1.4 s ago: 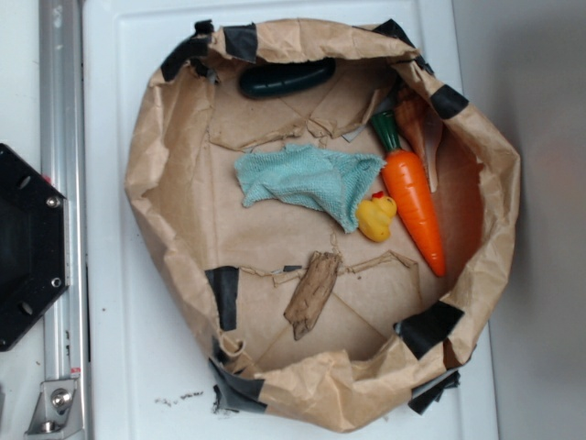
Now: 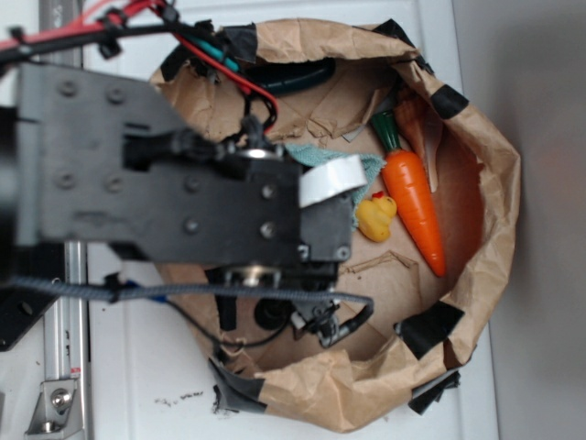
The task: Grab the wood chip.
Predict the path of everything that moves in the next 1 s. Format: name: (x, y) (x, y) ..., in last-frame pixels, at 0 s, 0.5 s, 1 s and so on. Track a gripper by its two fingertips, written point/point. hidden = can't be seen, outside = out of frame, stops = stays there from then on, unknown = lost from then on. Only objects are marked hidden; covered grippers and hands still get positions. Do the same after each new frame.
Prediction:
black robot gripper: (275, 252)/(325, 257) (282, 277)/(338, 291) (287, 286)/(333, 301)

